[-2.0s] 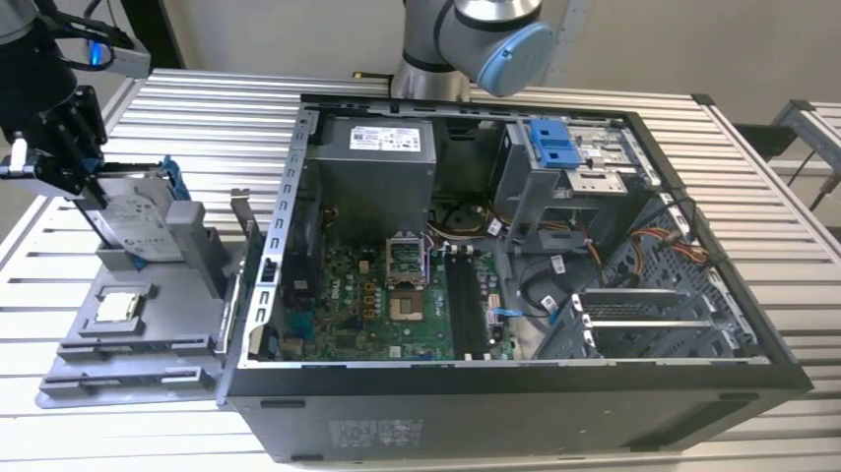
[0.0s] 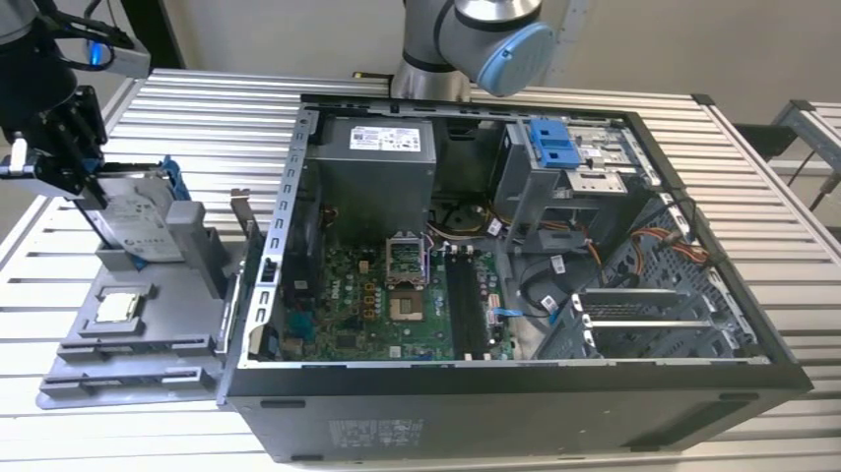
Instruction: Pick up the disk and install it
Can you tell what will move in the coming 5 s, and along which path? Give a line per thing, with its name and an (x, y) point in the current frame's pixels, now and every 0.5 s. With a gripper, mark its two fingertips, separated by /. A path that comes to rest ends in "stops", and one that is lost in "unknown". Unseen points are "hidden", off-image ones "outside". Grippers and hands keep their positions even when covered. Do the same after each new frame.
hard disk in blue caddy: (141, 219) (141, 219) (141, 219) (141, 219) (141, 219) (140, 218) (140, 216) (139, 214) (137, 211) (135, 207) (133, 203)
gripper: (97, 204)/(97, 204) (97, 204)/(97, 204) (97, 203)/(97, 203) (97, 204)/(97, 204) (97, 204)/(97, 204) (98, 203)/(98, 203) (97, 203)/(97, 203) (95, 200)/(95, 200) (93, 197)/(93, 197) (91, 193)/(91, 193) (88, 190)/(88, 190)

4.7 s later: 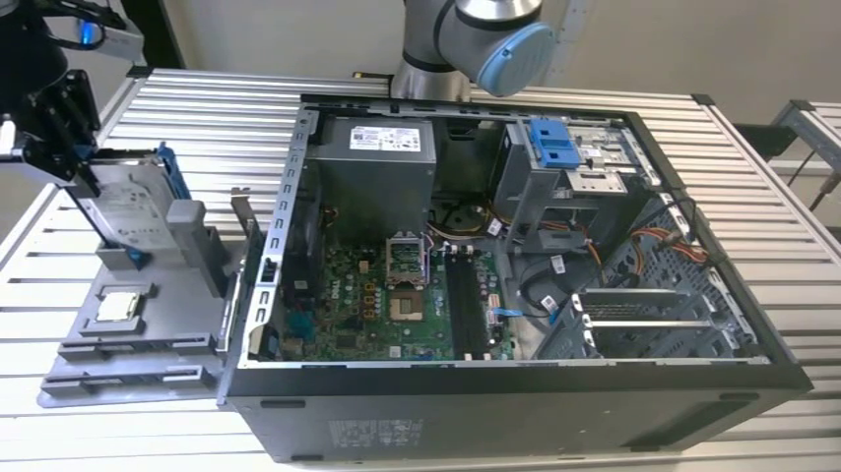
hard disk in blue caddy: (134, 206) (132, 202) (130, 198) (128, 195) (127, 191) (124, 187) (122, 182) (119, 177) (116, 173) (115, 169) (113, 164)
gripper: (90, 192)/(90, 192) (88, 188)/(88, 188) (85, 185)/(85, 185) (83, 181)/(83, 181) (80, 177)/(80, 177) (77, 172)/(77, 172) (74, 168)/(74, 168) (71, 163)/(71, 163) (68, 159)/(68, 159) (66, 155)/(66, 155) (63, 150)/(63, 150)

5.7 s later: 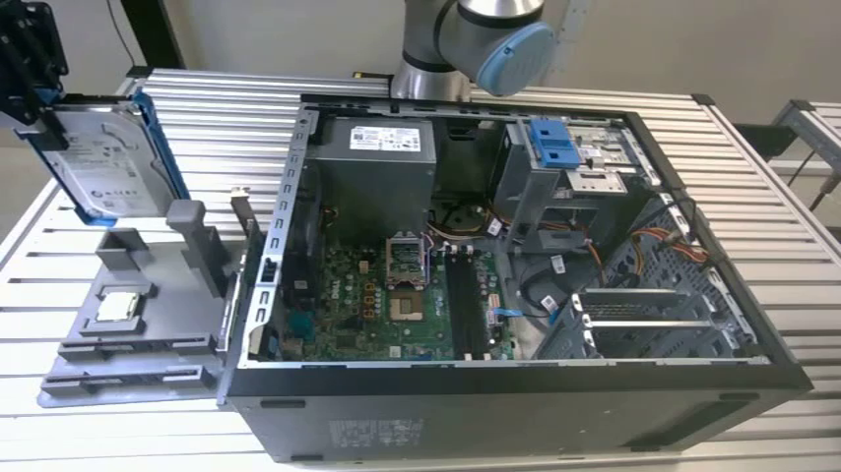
hard disk in blue caddy: (109, 159) (106, 154) (103, 148) (100, 143) (98, 138) (95, 132) (91, 125) (87, 118) (84, 111) (79, 101) (74, 91)
gripper: (59, 144)/(59, 144) (56, 139)/(56, 139) (52, 133)/(52, 133) (47, 127)/(47, 127) (43, 120)/(43, 120) (39, 114)/(39, 114) (34, 107)/(34, 107) (28, 98)/(28, 98) (23, 90)/(23, 90) (15, 78)/(15, 78) (6, 64)/(6, 64)

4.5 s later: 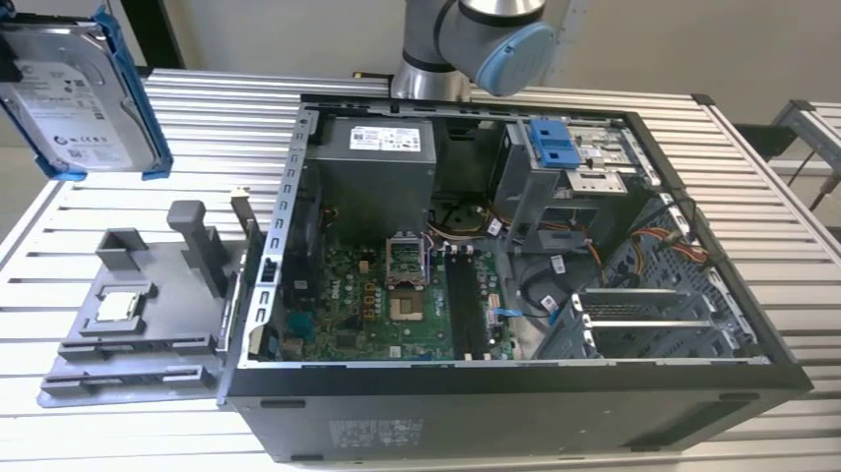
hard disk in blue caddy: (79, 101) (74, 91) (69, 81) (64, 72) (60, 65) (56, 57) (52, 50) (47, 42) stops
gripper: (15, 78)/(15, 78) (6, 64)/(6, 64) outside outside outside outside outside outside stops

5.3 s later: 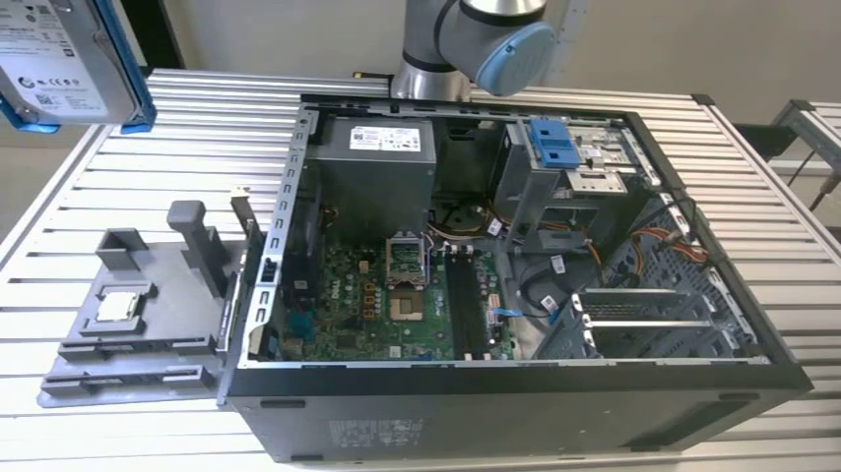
hard disk in blue caddy: (53, 42) (66, 42) (79, 43) (92, 43) (104, 43) (111, 43) (112, 43) (112, 43) (116, 43) (128, 43) (144, 43)
gripper: outside outside (4, 6)/(4, 6) (23, 6)/(23, 6) (40, 7)/(40, 7) (48, 7)/(48, 7) (49, 7)/(49, 7) (49, 7)/(49, 7) (52, 8)/(52, 8) (65, 8)/(65, 8) (83, 9)/(83, 9)

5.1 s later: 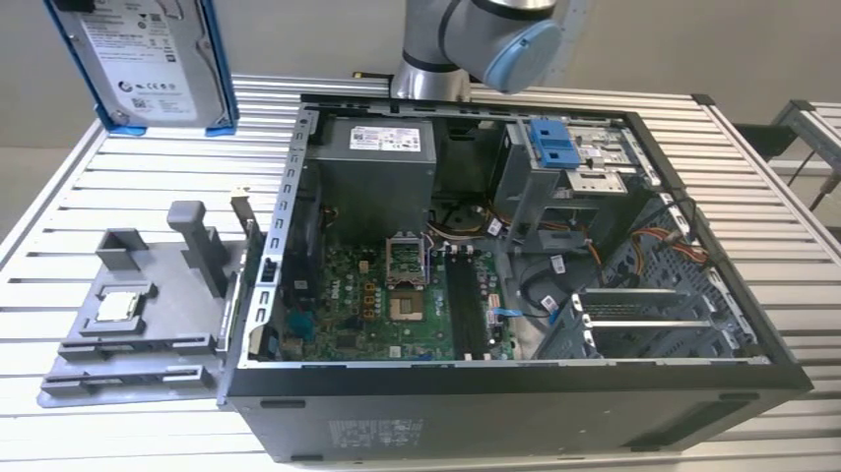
hard disk in blue caddy: (147, 43) (163, 44) (177, 45) (190, 45) (196, 45) (200, 45) (211, 45) (223, 45) (235, 45) (246, 45) (256, 46)
gripper: (87, 9)/(87, 9) (106, 10)/(106, 10) (122, 10)/(122, 10) (136, 11)/(136, 11) (145, 12)/(145, 12) (145, 12)/(145, 12) (151, 12)/(151, 12) (165, 13)/(165, 13) (182, 13)/(182, 13) (195, 14)/(195, 14) (206, 14)/(206, 14)

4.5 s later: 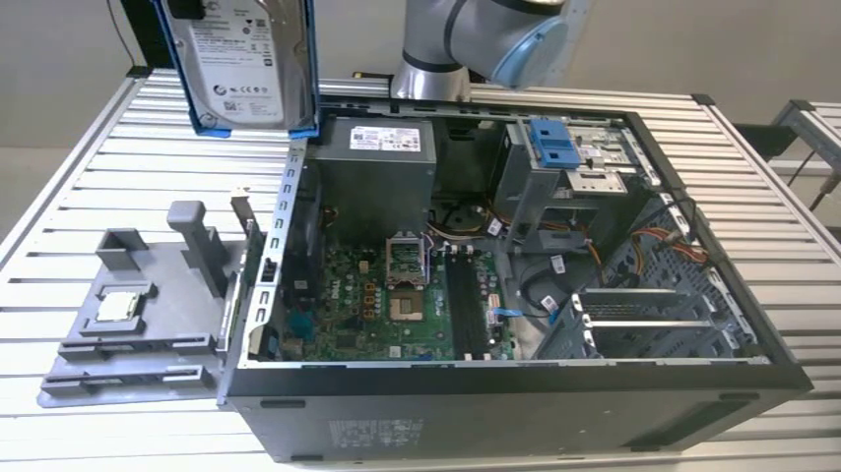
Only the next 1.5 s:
hard disk in blue caddy: (246, 45) (256, 46) (269, 46) (276, 46)
gripper: (195, 14)/(195, 14) (206, 14)/(206, 14) (220, 15)/(220, 15) (232, 16)/(232, 16)

